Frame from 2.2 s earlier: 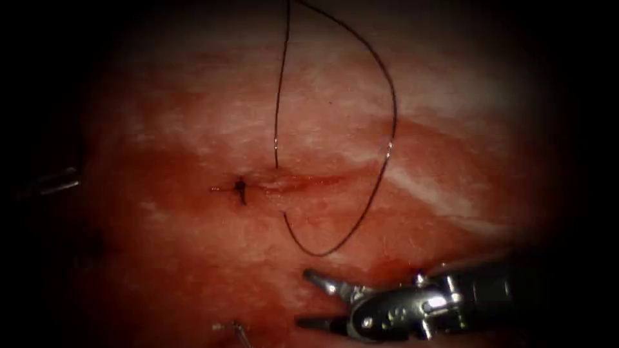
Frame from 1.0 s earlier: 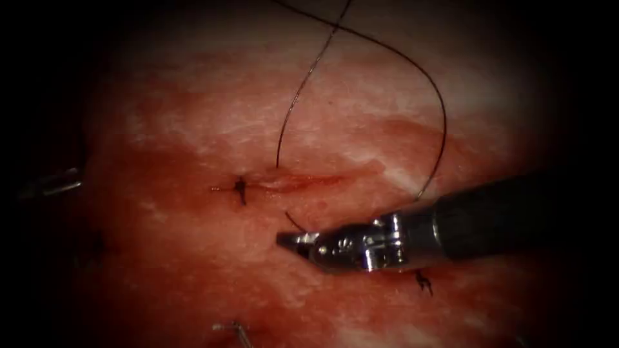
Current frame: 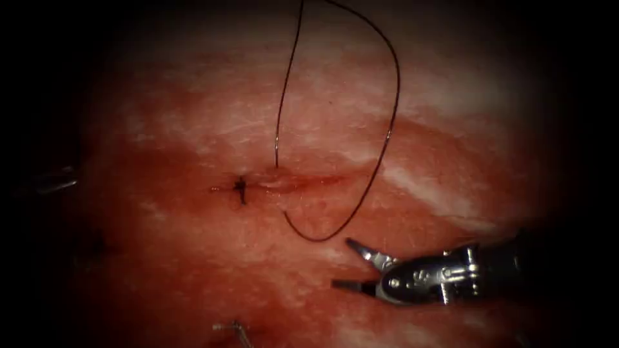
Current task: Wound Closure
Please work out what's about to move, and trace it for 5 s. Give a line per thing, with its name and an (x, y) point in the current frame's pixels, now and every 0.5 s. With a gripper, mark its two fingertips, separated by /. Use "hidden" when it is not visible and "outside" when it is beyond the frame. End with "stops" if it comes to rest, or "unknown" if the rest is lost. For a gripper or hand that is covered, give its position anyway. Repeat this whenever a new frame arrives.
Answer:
black suture thread: (311, 106) (310, 104) (308, 103) (309, 106) (314, 117) (318, 129) (321, 136) stops
curved suture needle: (79, 151) (81, 152) (83, 154) (87, 156) (95, 159) (103, 162) (109, 165) stops
left gripper: (73, 168)/(76, 182) (77, 170)/(79, 183) (80, 171)/(82, 185) (85, 173)/(87, 187) (93, 177)/(96, 190) (102, 180)/(104, 193) (107, 182)/(110, 195) stops
right gripper: (346, 241)/(332, 284) (321, 235)/(311, 265) (296, 230)/(291, 246) (286, 230)/(281, 242) (296, 238)/(288, 263) (307, 246)/(296, 284) (319, 253)/(304, 298) (332, 256)/(313, 301) (311, 231)/(286, 265) (289, 225)/(269, 245) (279, 245)/(275, 253)

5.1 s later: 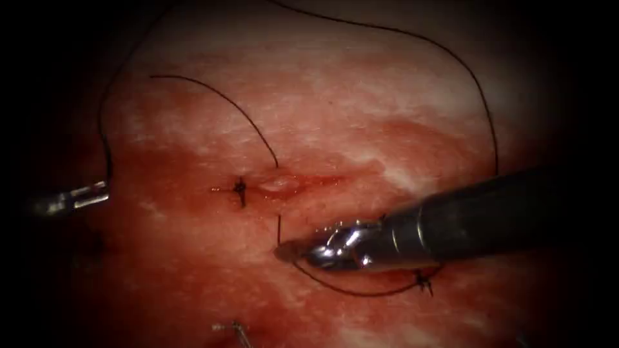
black suture thread: (324, 137) (326, 158) (332, 167) (341, 169) (351, 181) (355, 195) stops
curved suture needle: (107, 166) (107, 165) (110, 154) (126, 100) (114, 103) (106, 127) (111, 115) (120, 95) (109, 113) (105, 124) (116, 110)
left gripper: (105, 184)/(108, 197) (105, 184)/(108, 197) (109, 172)/(112, 185) (135, 116)/(141, 128) (144, 95)/(156, 146) (147, 107)/(162, 175) (152, 96)/(168, 160) (157, 77)/(174, 136) (144, 109)/(156, 172) (152, 165)/(143, 214) (177, 155)/(163, 198)
right gripper: (278, 248)/(276, 254) (283, 288)/(280, 295) (294, 275)/(279, 309) (313, 188)/(295, 231) (277, 102)/(259, 139) (255, 76)/(235, 106) (247, 87)/(235, 108) (242, 104)/(239, 114) (209, 88)/(193, 122) (205, 84)/(184, 128) (206, 85)/(185, 131)

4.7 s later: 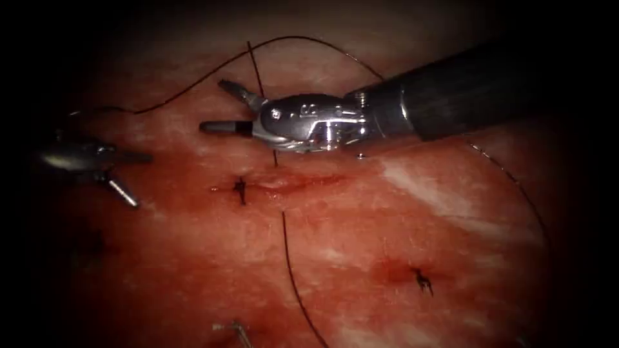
black suture thread: (352, 190) (358, 192) (361, 193) (363, 194) (366, 195) (367, 193) (365, 192) stops
curved suture needle: (95, 112) (130, 108) (133, 111) (136, 113) (139, 110) (142, 79) (142, 58) (144, 70) stops
left gripper: (153, 158)/(137, 206) (192, 154)/(180, 192) (197, 156)/(185, 195) (202, 159)/(191, 199) (205, 162)/(195, 203) (203, 173)/(193, 217) (209, 194)/(200, 245) (243, 197)/(237, 254) (289, 213)/(285, 273) (292, 269)/(283, 333) (316, 308)/(303, 347)
right gripper: (220, 83)/(199, 127) (197, 86)/(176, 134) (187, 91)/(173, 129) (177, 96)/(169, 123) (172, 95)/(170, 113) (178, 64)/(177, 80) (179, 24)/(173, 43) (273, 13)/(256, 51) (371, 29)/(350, 74) (377, 38)/(355, 82) (372, 40)/(350, 84)

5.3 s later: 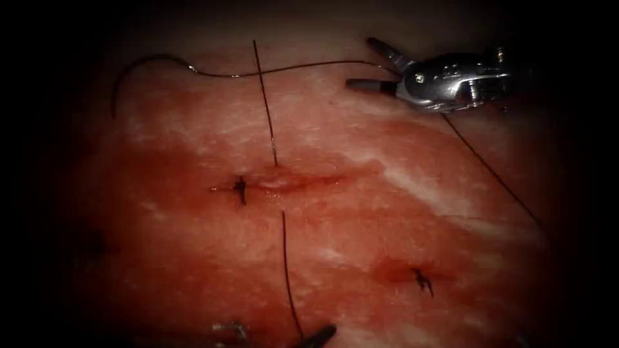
black suture thread: (362, 192) (363, 191) (363, 189) (357, 189) (353, 189) (351, 189) (349, 188) (346, 178) (334, 169) (326, 171) (311, 179)
left gripper: (335, 329)/(319, 347) outside (302, 291)/(302, 301) (280, 259)/(279, 269) (281, 250)/(280, 260) (279, 254)/(278, 264) (287, 239)/(273, 278) (295, 234)/(271, 305) (301, 252)/(290, 325) (330, 257)/(326, 315) (297, 281)/(297, 313)
right gripper: (368, 41)/(346, 84) (354, 53)/(337, 94) (316, 108)/(311, 147) (279, 171)/(285, 218) (256, 190)/(265, 237) (236, 217)/(242, 241) (235, 216)/(238, 224) (240, 189)/(242, 198) (229, 177)/(231, 185) (222, 177)/(225, 186) (231, 174)/(234, 183)

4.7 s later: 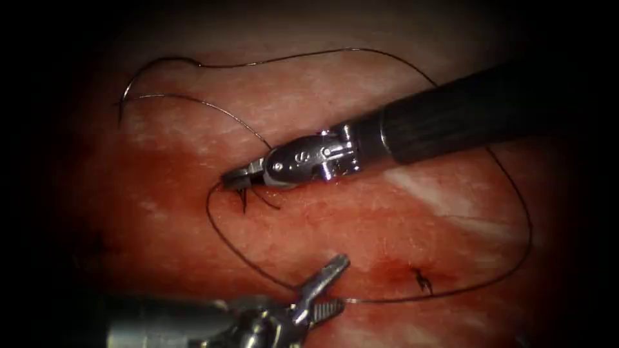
black suture thread: (325, 171) (302, 184) (277, 179) (258, 162) (254, 156) (254, 155) (253, 146) (256, 129) (265, 121) (272, 120) (274, 124)
curved suture needle: (149, 72) (150, 70) (149, 69) (137, 46) (130, 30) (130, 29) (144, 22) (169, 8) hidden hidden hidden
left gripper: (346, 258)/(343, 306) (264, 297)/(265, 317) (181, 276)/(184, 286) (157, 249)/(160, 258) (170, 248)/(173, 257) (175, 246)/(177, 254) (174, 227)/(176, 235) (186, 197)/(188, 204) (221, 195)/(223, 203) (241, 194)/(243, 202) (245, 207)/(247, 214)
right gripper: (221, 178)/(224, 187) (238, 171)/(240, 180) (259, 172)/(261, 182) (276, 141)/(280, 174) (231, 132)/(235, 160) (171, 154)/(174, 161) (161, 171)/(164, 178) (168, 177)/(172, 184) (168, 161)/(172, 170) (162, 162)/(165, 172) (161, 131)/(165, 170)

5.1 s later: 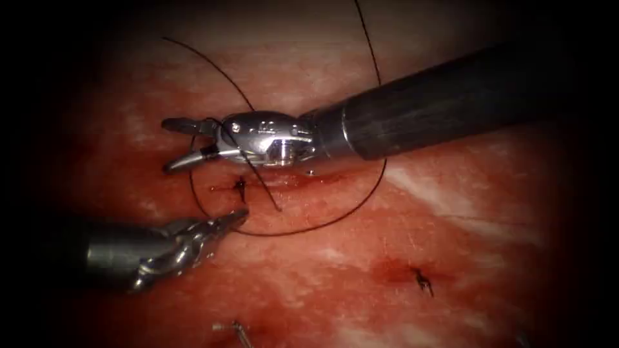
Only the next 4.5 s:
black suture thread: (274, 125) (276, 137) (271, 136) (259, 124) (250, 119) (245, 129) (240, 139) (221, 142) (183, 135) (160, 130)
curved suture needle: hidden (174, 5) hidden hidden hidden hidden hidden (184, 47) (193, 42) (198, 39)
left gripper: (246, 210)/(248, 217) (246, 233)/(248, 241) (219, 221)/(222, 227) (195, 191)/(198, 197) (183, 171)/(185, 178) (168, 157)/(168, 165) (153, 142)/(151, 153) (144, 133)/(141, 145) outside outside
right gripper: (161, 124)/(165, 169) (171, 117)/(170, 161) (179, 123)/(176, 168) (185, 128)/(184, 174) (220, 112)/(217, 158) (300, 75)/(291, 120) (380, 38)/(366, 82) (417, 18)/(399, 62) (392, 24)/(373, 69) (376, 28)/(357, 73)

